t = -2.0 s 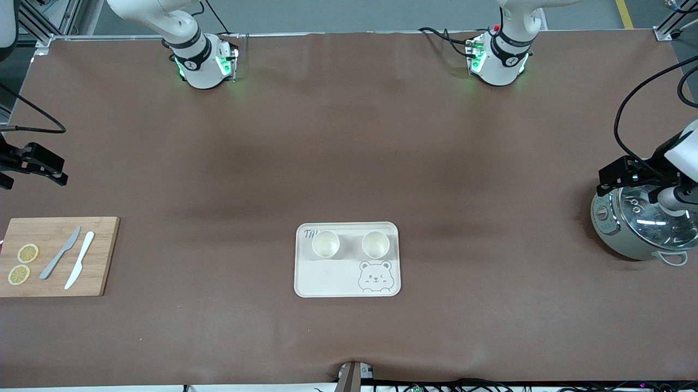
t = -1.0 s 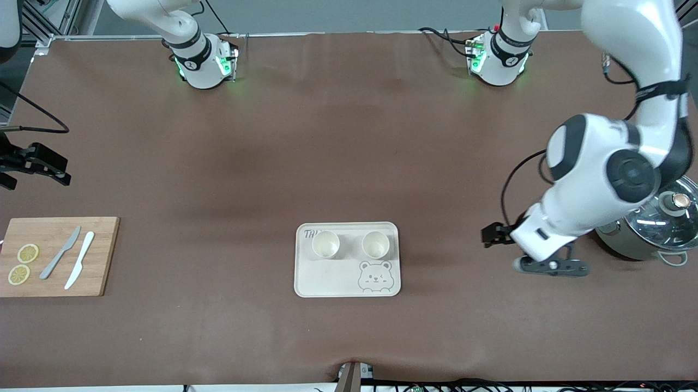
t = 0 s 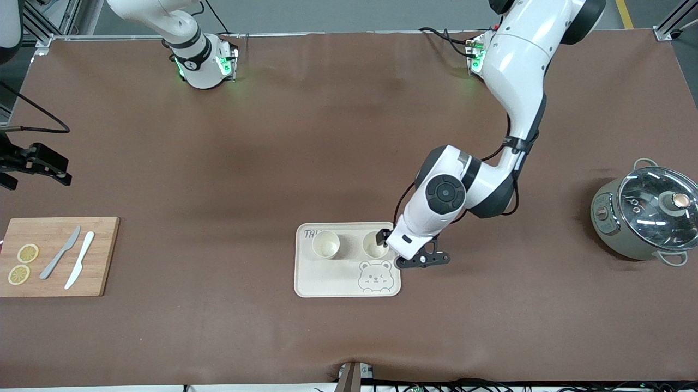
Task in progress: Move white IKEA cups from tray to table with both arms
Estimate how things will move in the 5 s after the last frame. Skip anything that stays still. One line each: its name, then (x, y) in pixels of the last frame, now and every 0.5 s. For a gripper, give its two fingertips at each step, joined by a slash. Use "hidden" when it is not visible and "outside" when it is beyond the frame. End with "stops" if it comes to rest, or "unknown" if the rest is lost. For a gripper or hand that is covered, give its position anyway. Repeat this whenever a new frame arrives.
white cup: (375, 244) (375, 244) (375, 244) (375, 244) (383, 244) (435, 244) (497, 215) (521, 202) (517, 201) (510, 203) (504, 207)
robot's left gripper: (385, 244)/(416, 241) (381, 247)/(411, 244) (376, 245)/(406, 243) (386, 247)/(398, 245) (390, 248)/(393, 248) (446, 246)/(449, 245) (515, 216)/(518, 216) (534, 205)/(537, 206) (523, 206)/(526, 207) (515, 210)/(518, 210) (510, 212)/(513, 213)
robot's right gripper: (18, 185)/(68, 181) (73, 196)/(119, 193) (174, 211)/(213, 213) (235, 215)/(272, 219) (271, 223)/(305, 225) (282, 233)/(315, 234) (287, 243)/(318, 244) (291, 244)/(321, 246) (296, 245)/(326, 246) (300, 247)/(324, 247) (311, 249)/(316, 249)

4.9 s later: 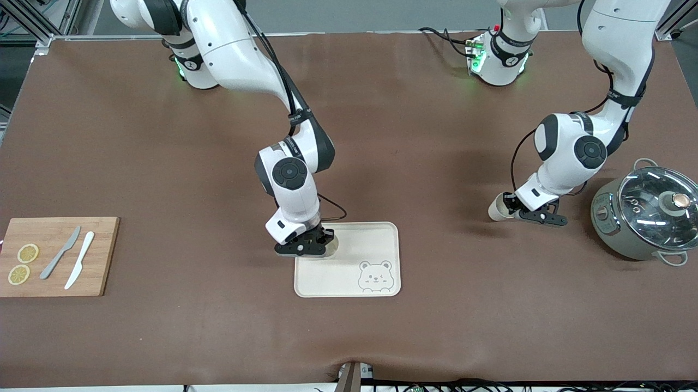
white cup: (325, 244) (326, 244) (328, 245) (290, 236) (212, 234) (171, 243) (178, 245) (185, 247) (191, 248) stops
robot's left gripper: (510, 212)/(513, 213) (505, 214)/(521, 216) (508, 210)/(538, 216) (540, 215)/(574, 219) (563, 211)/(602, 210) (564, 191)/(607, 191) (606, 157)/(655, 159) (595, 150)/(643, 153) (593, 149)/(642, 152) (592, 151)/(640, 154) (589, 154)/(637, 158)
robot's right gripper: (310, 248)/(317, 249) (314, 249)/(315, 249) (317, 251)/(318, 251) (276, 240)/(277, 240) (195, 239)/(196, 238) (152, 252)/(153, 252) (160, 258)/(161, 257) (176, 254)/(177, 254) (179, 255)/(180, 255) (182, 256)/(182, 256) (183, 257)/(185, 257)

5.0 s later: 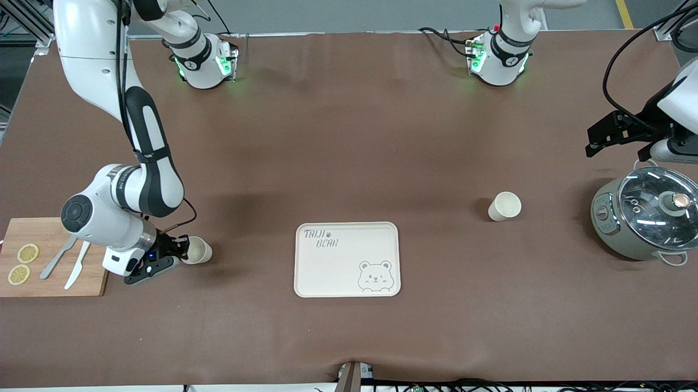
robot's right gripper: (183, 258)/(185, 257) (165, 267)/(187, 256) (127, 261)/(157, 244) (68, 221)/(107, 208) (53, 171)/(98, 168) (21, 137)/(68, 137) (37, 124)/(83, 126) (38, 125)/(84, 127) (49, 124)/(97, 125) (46, 124)/(94, 126) (34, 124)/(82, 127)

